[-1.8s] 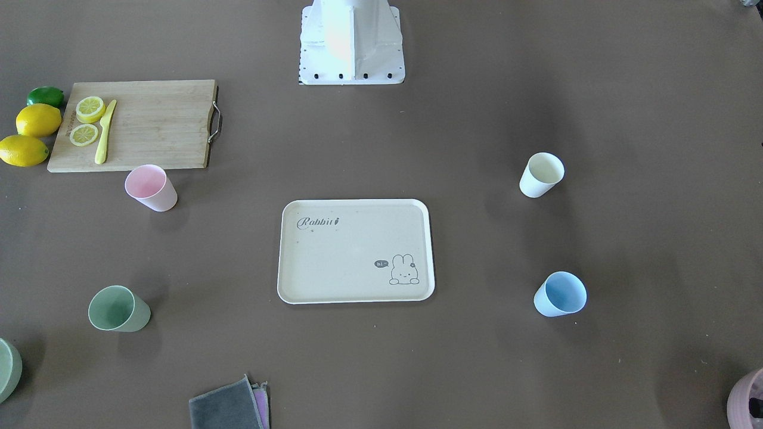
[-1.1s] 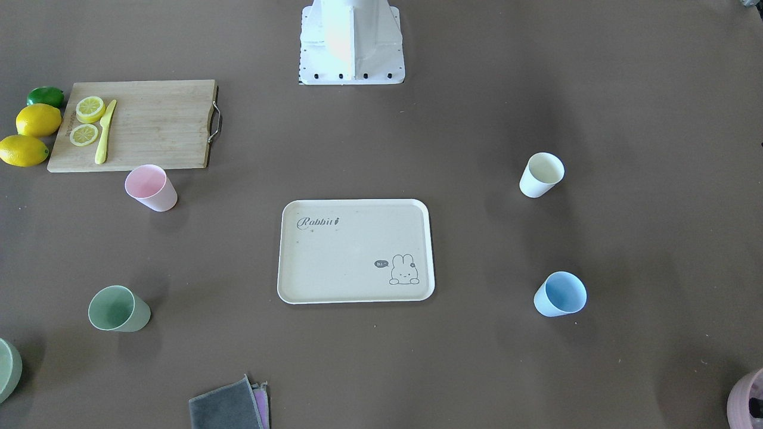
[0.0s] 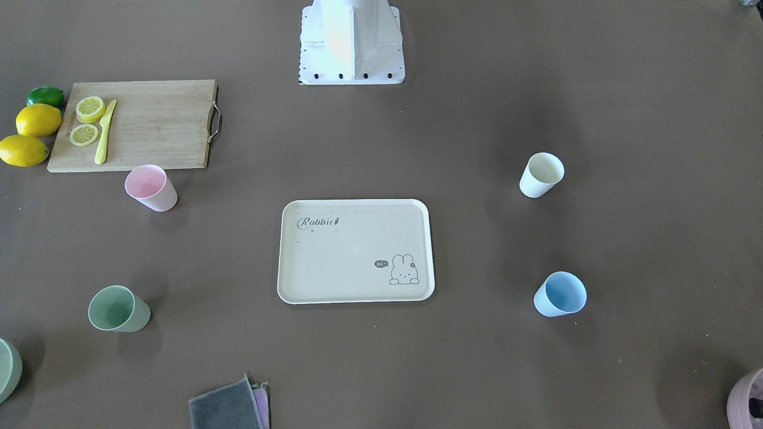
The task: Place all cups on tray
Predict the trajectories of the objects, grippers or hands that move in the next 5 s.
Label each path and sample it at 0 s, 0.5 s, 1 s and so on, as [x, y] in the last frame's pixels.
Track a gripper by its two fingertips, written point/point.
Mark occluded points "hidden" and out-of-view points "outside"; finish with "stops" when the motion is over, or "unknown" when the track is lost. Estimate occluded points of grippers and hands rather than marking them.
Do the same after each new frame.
pink cup: [151, 187] [151, 187] [151, 187] [151, 187] [151, 187] [151, 187] [154, 187] [168, 185] [204, 192] [261, 207] [297, 217]
robot's left gripper: outside outside outside [761, 161]/[720, 152] [709, 160]/[670, 154] [703, 161]/[665, 155] [702, 161]/[664, 155] [677, 164]/[646, 161] [619, 171]/[591, 170] [592, 177]/[565, 176] [569, 179]/[542, 178]
robot's right gripper: outside outside outside [57, 209]/[9, 224] [137, 187]/[94, 203] [142, 183]/[103, 195] [145, 187]/[114, 196] [142, 188]/[140, 189] [184, 196]/[183, 197] [244, 210]/[242, 211] [282, 221]/[281, 221]

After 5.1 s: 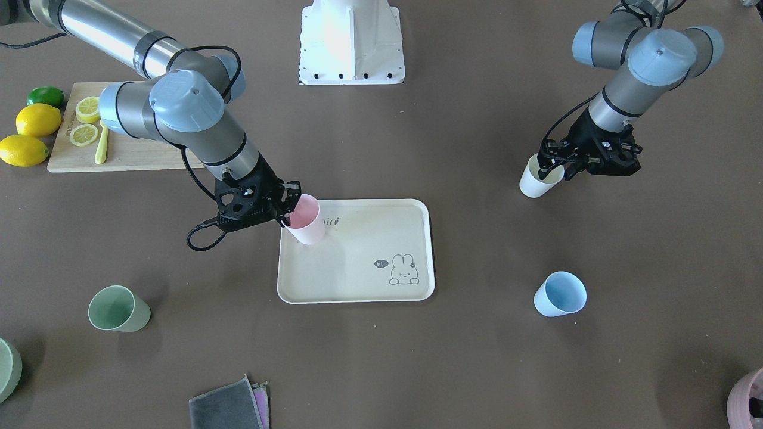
cream cup: [541, 175] [519, 179] [488, 190] [441, 217] [399, 241] stops
green cup: [118, 309] [118, 309] [118, 309] [118, 309] [118, 309] [118, 309] [118, 309] [162, 304] [210, 299] [267, 287] [314, 271]
robot's left gripper: [564, 179]/[540, 177] [547, 180]/[544, 179] [502, 187]/[501, 187] [440, 219]/[439, 219] [415, 241]/[413, 241] [418, 237]/[387, 237] [424, 230]/[380, 230] [439, 228]/[393, 230] [537, 239]/[489, 236] [643, 271]/[591, 265] [665, 291]/[616, 286]
robot's right gripper: [287, 223]/[286, 223] [293, 226]/[292, 226] [298, 228]/[280, 233] [218, 249]/[172, 261] [130, 272]/[81, 281] [86, 296]/[35, 301] [111, 301]/[64, 300] [110, 303]/[94, 302] [146, 307]/[145, 307] [264, 283]/[263, 283] [302, 268]/[300, 268]

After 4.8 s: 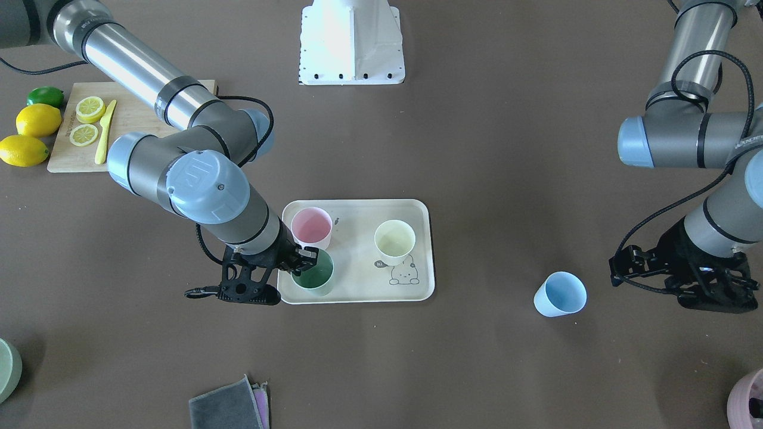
blue cup: [560, 294] [560, 294] [560, 294] [559, 297] [548, 302] [487, 304] [450, 292] [413, 280] [396, 274] stops
robot's left gripper: [664, 287]/[614, 281] [656, 296]/[608, 293] [625, 296]/[579, 294] [609, 301]/[574, 300] [576, 304]/[572, 304] [512, 304]/[511, 304] [431, 281]/[430, 281] [421, 270]/[404, 272] [487, 267]/[441, 271] [665, 247]/[615, 241] outside
robot's right gripper: [298, 271]/[296, 271] [305, 266]/[302, 266] [322, 263]/[286, 262] [322, 265]/[276, 263] [317, 268]/[271, 266] [306, 273]/[258, 271] [291, 276]/[243, 273] [285, 275]/[238, 272] [254, 283]/[206, 281] [94, 300]/[45, 302] outside

